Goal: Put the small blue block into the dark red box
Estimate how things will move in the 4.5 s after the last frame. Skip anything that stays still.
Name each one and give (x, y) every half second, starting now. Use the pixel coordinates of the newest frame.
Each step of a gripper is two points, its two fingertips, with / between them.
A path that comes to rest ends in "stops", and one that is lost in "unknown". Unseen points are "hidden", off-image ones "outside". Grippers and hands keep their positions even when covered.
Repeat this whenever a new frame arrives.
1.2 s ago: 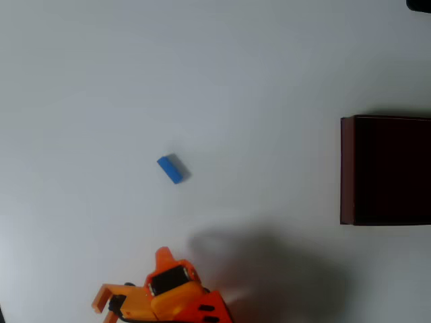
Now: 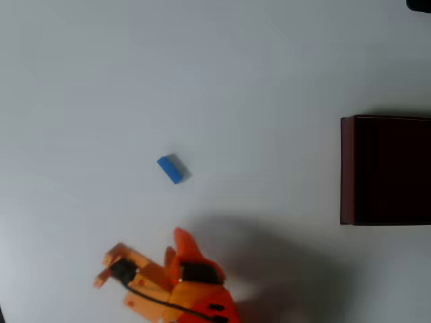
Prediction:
small blue block: (170, 170) (170, 170) (170, 170) hidden hidden (340, 193) hidden hidden hidden (390, 184)
gripper: (172, 249)/(178, 235) (174, 214)/(195, 197) (156, 184)/(176, 166) (166, 176)/(172, 171) (205, 183)/(209, 179) (341, 198)/(346, 196) (388, 188)/(398, 182) (324, 209)/(330, 201) (198, 239)/(198, 239) (184, 247)/(184, 247)

